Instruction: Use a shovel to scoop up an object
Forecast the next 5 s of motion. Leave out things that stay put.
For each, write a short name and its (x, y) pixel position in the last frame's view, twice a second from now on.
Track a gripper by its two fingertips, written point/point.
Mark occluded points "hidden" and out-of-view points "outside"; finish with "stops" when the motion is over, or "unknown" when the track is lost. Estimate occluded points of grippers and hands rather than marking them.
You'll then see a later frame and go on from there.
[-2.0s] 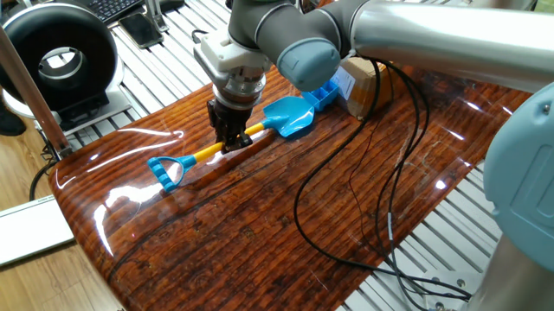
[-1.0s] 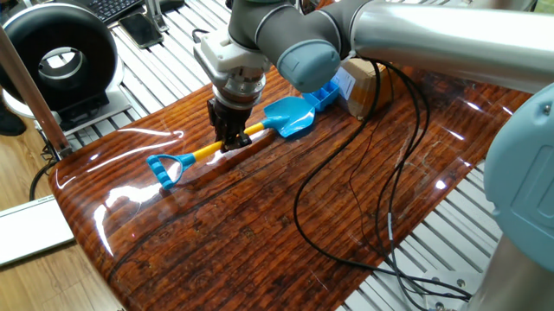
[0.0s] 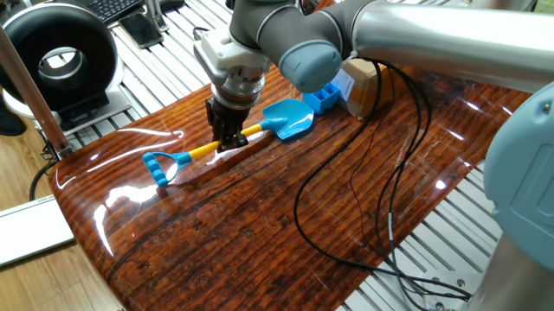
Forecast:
blue and yellow toy shovel: (233, 138) (233, 138) (233, 138) (232, 138) (232, 138) (232, 138) (232, 138) (232, 138) (224, 142) (215, 145) (212, 147)
gripper: (219, 148)/(219, 147) (219, 148)/(218, 147) (218, 148)/(218, 148) (223, 149)/(223, 148) (225, 147)/(225, 147) (216, 152)/(216, 151) (201, 153)/(201, 153) (194, 156)/(194, 156) stops

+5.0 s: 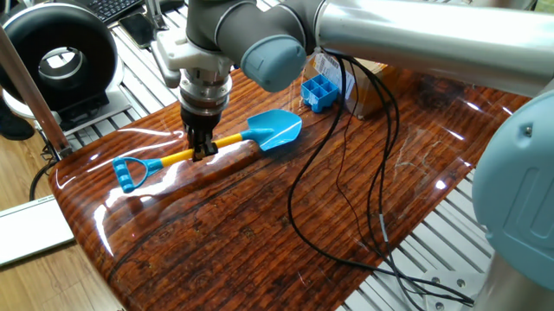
blue and yellow toy shovel: (212, 147) (212, 147) (208, 147) (207, 143) (205, 133) (204, 128) stops
gripper: (196, 156)/(196, 156) (193, 156)/(193, 156) (185, 152)/(185, 152) (182, 151)/(182, 151) (181, 149)/(181, 148) (189, 138)/(189, 137) (190, 135)/(190, 134) (190, 135)/(190, 134) (193, 137)/(192, 137) (194, 136)/(193, 136) (197, 136)/(197, 136)

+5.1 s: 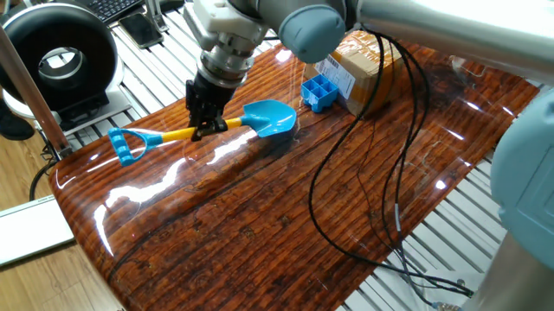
blue and yellow toy shovel: (207, 129) (221, 127) (227, 127) (227, 127) (228, 127) (233, 126) (233, 126) (233, 126) (236, 126) (248, 124) (248, 124)
blue toy building block: (319, 92) (319, 92) (319, 92) (319, 92) (320, 92) (320, 92) (320, 92) (320, 92) (319, 91) (312, 83) (312, 83)
gripper: (205, 135)/(205, 134) (209, 134)/(209, 134) (215, 134)/(214, 133) (220, 133)/(220, 133) (220, 133)/(220, 132) (218, 133)/(218, 132) (222, 134)/(221, 133) (230, 132)/(229, 132) (237, 132)/(237, 131) stops

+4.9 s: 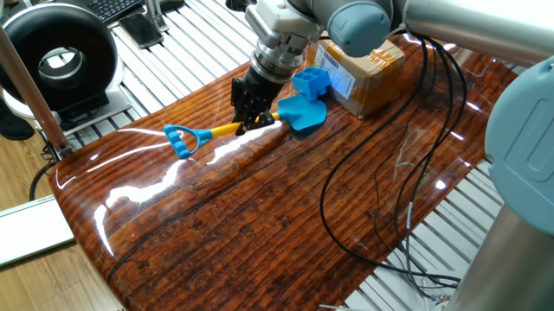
blue and yellow toy shovel: (248, 124) (248, 124) (248, 123) (248, 123) (253, 122) (253, 122) (253, 122) (245, 123) (226, 126) (220, 125) (220, 125)
gripper: (236, 131)/(236, 131) (234, 130)/(234, 130) (235, 129)/(235, 129) (239, 129)/(239, 129) (240, 129)/(240, 129) (240, 129)/(240, 129) (236, 130)/(235, 130) (222, 133)/(221, 132) (213, 133)/(212, 133) (207, 132)/(207, 131) (199, 130)/(199, 129)

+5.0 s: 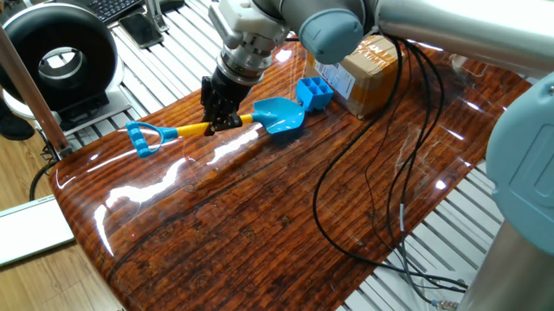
blue and yellow toy shovel: (220, 125) (220, 125) (206, 124) (207, 124) (213, 124) (213, 124) (217, 124) (222, 123) stops
gripper: (207, 131)/(207, 131) (199, 130)/(199, 129) (193, 130)/(192, 129) (193, 130)/(192, 129) (195, 130)/(195, 130) (202, 130)/(202, 129) (201, 131)/(201, 130) (202, 130)/(201, 130) (207, 130)/(207, 129) (215, 128)/(215, 128) (222, 128)/(221, 127)

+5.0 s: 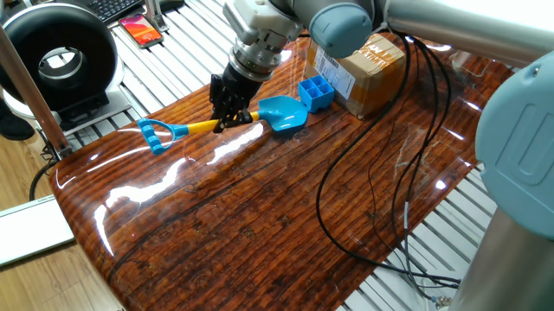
blue and yellow toy shovel: (226, 122) (228, 122) (240, 122) (251, 123) (256, 124) (256, 124) (256, 125) (252, 127) (249, 128) stops
gripper: (214, 129)/(214, 128) (221, 128)/(220, 127) (225, 128)/(225, 128) (228, 129)/(227, 128) (230, 130)/(230, 129) (235, 131)/(235, 131) (244, 133)/(243, 133) (245, 135)/(245, 134) (241, 136)/(240, 135) stops

